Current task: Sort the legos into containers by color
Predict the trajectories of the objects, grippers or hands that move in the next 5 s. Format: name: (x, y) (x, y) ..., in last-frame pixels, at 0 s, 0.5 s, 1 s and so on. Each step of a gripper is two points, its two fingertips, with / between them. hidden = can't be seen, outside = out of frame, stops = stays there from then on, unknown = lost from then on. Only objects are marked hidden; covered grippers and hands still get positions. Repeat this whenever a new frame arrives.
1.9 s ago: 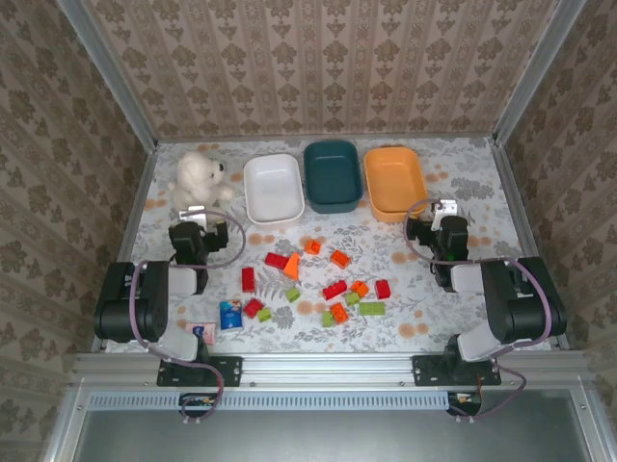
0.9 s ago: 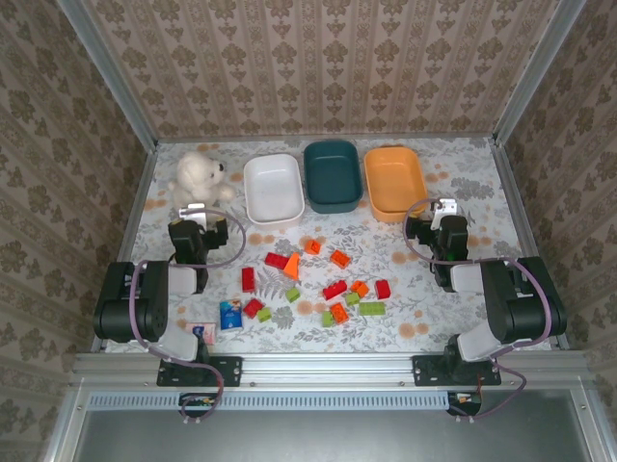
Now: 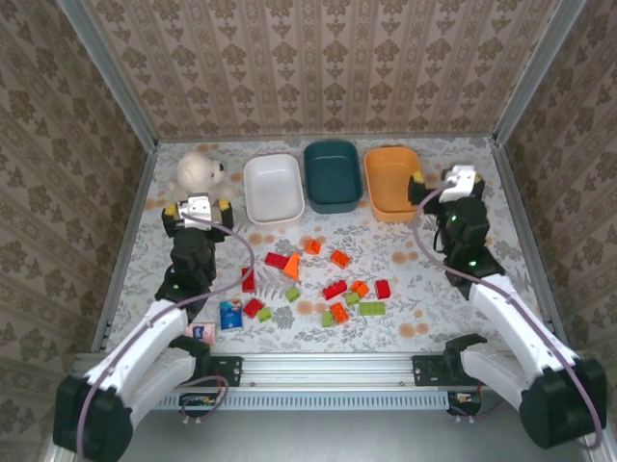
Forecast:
short red brick: (383, 289) (383, 289) (383, 289) (383, 289) (387, 269) (395, 195) stops
robot's left gripper: (177, 205)/(217, 201) (190, 225)/(223, 212) (248, 253)/(279, 252) (253, 253)/(283, 252) (256, 252)/(286, 250) (274, 224)/(305, 220) (280, 209)/(310, 205) (274, 211)/(304, 206) (268, 235)/(292, 233) (272, 269)/(292, 270) (277, 271)/(298, 273)
robot's right gripper: (421, 173)/(462, 173) (392, 205)/(429, 210) (375, 286)/(403, 283) (376, 289)/(393, 288) (378, 280)/(389, 279) (391, 191)/(401, 193) (390, 189)/(400, 191) (386, 173)/(406, 178) (356, 205)/(382, 206) (357, 251)/(382, 253) (354, 249)/(379, 252)

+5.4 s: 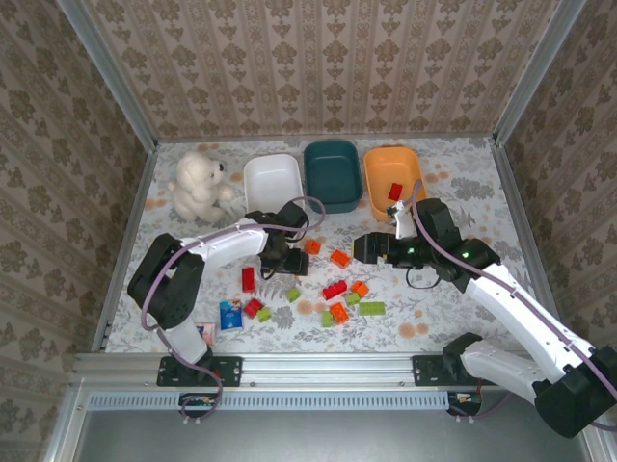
orange sloped brick: (292, 266) (295, 264) (296, 264) (298, 266) (284, 230) (271, 189) (274, 188) (277, 195) stops
robot's left gripper: (278, 271)/(300, 273) (290, 255)/(312, 259) (291, 256)/(310, 263) (295, 261)/(309, 268) (292, 258)/(301, 261) (266, 183)/(276, 183) (270, 193)/(279, 191) (266, 189)/(285, 184) (240, 214)/(261, 204) (232, 238)/(252, 226) (236, 242)/(255, 230)
robot's right gripper: (353, 250)/(377, 253) (352, 250)/(377, 253) (354, 249)/(378, 252) (355, 251)/(379, 254) (355, 249)/(378, 251) (343, 217)/(364, 222) (341, 213)/(365, 220) (342, 248)/(369, 248) (321, 303)/(351, 285) (325, 301)/(353, 282) (326, 298)/(348, 283)

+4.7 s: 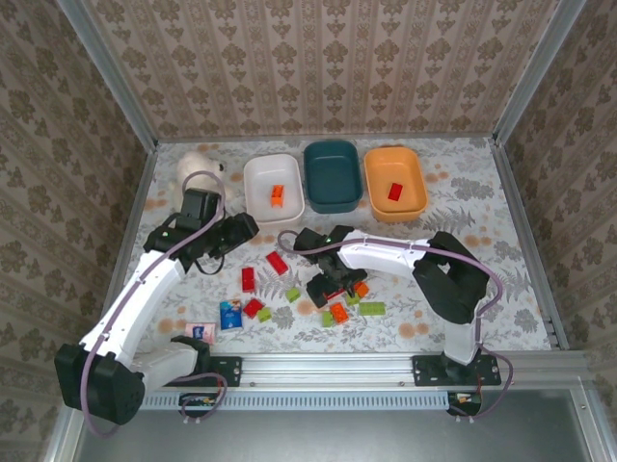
long red brick: (335, 289) (335, 290) hidden (395, 201) stops
robot's left gripper: (233, 241)/(253, 229) (238, 243)/(258, 231) (258, 246)/(279, 238) (277, 237)/(299, 233) (277, 236)/(299, 234) (265, 268)/(285, 266) (257, 304)/(276, 312) (258, 307)/(273, 316) (259, 308)/(270, 314) (261, 310)/(271, 315) (264, 309)/(270, 312)
robot's right gripper: (324, 299)/(352, 281) (328, 295)/(346, 283) (358, 220)/(380, 218) (386, 203)/(406, 206) (381, 196)/(408, 200) (348, 206)/(377, 202) (348, 262)/(371, 257) stops

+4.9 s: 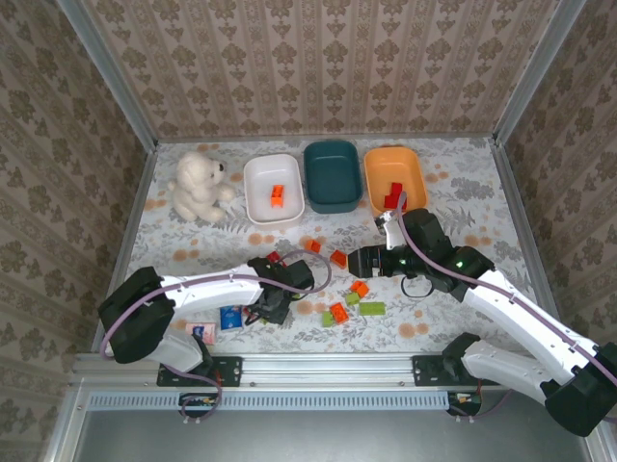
small green brick: (265, 316) (287, 275) (308, 235) (330, 194) stops
red rectangular brick: hidden hidden hidden (248, 279) (248, 279) (248, 279) (248, 279) (252, 277) (257, 275) (314, 232) (370, 188)
robot's left gripper: (264, 310)/(270, 313) (279, 261)/(284, 263) (316, 183)/(321, 183) (324, 187)/(331, 188) (317, 183)/(334, 182) (208, 222)/(226, 211) (172, 296)/(189, 283) (172, 304)/(189, 290) (187, 292)/(205, 281) (246, 263)/(263, 258) (274, 237)/(291, 234)
robot's right gripper: (348, 261)/(371, 258) (355, 253)/(380, 251) (369, 223)/(395, 227) (377, 219)/(403, 226) (357, 230)/(385, 231) (264, 274)/(290, 263) (243, 280)/(268, 276) (240, 282)/(260, 278) (252, 273)/(262, 271) (369, 182)/(378, 185) (378, 175)/(386, 179)

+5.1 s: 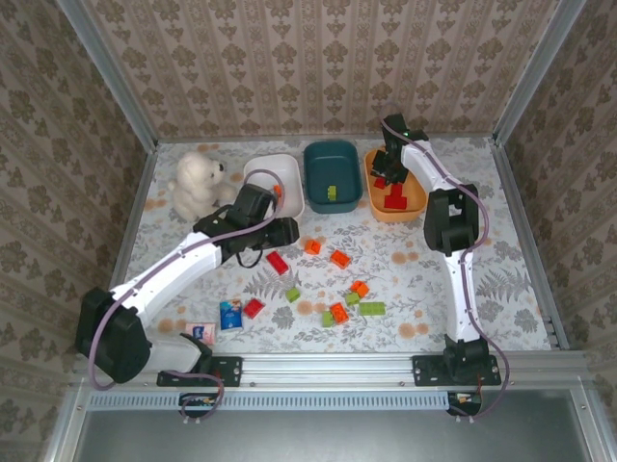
small orange brick: (312, 246) (312, 246) (312, 246) (312, 246) (312, 246) (312, 246) hidden (276, 195) (279, 207) (280, 213) (280, 213)
robot's left gripper: (277, 235)/(294, 232) (283, 226)/(301, 225) (285, 218)/(303, 219) (289, 238)/(309, 234) (298, 239)/(325, 241) (302, 246)/(322, 250) (305, 243)/(317, 246) (274, 191)/(286, 190) (273, 206)/(284, 206) (269, 210)/(288, 209) (267, 181)/(290, 178)
robot's right gripper: (377, 176)/(386, 180) (374, 164)/(390, 170) (372, 152)/(391, 157) (371, 248)/(390, 249) (369, 255)/(390, 256) (369, 256)/(390, 256) (368, 256)/(389, 256) (367, 256)/(388, 256) (367, 252)/(388, 252) (368, 244)/(390, 246) (381, 222)/(405, 225)

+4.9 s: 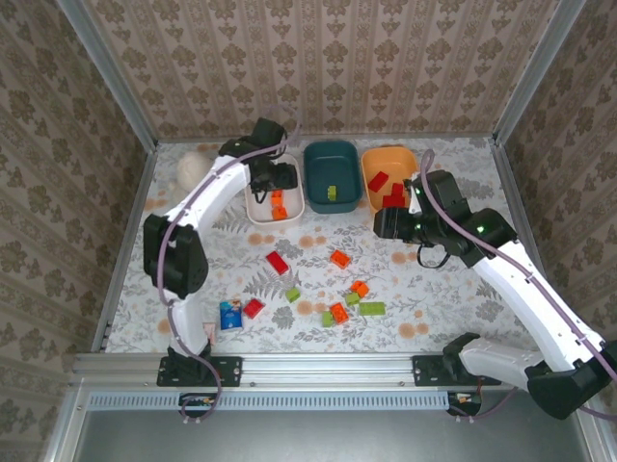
long flat green brick: (372, 308) (372, 308) (372, 308) (372, 308) (374, 308) (376, 308) (374, 301) (358, 265) (343, 228) (330, 200) (328, 202)
robot's left gripper: (268, 187)/(289, 184) (263, 217)/(286, 214) (247, 254)/(270, 250) (245, 255)/(267, 251) (248, 256)/(270, 252) (250, 257)/(272, 253) (250, 256)/(272, 253) (248, 243)/(270, 236) (243, 236)/(264, 227) stops
robot's right gripper: (379, 223)/(403, 226) (370, 245)/(394, 246) (347, 289)/(371, 284) (364, 311)/(393, 302) (357, 309)/(391, 303) (359, 311)/(390, 309) (367, 307)/(388, 307) (339, 223)/(361, 223) (324, 189)/(342, 190) (321, 200)/(341, 201) (317, 181)/(341, 182)

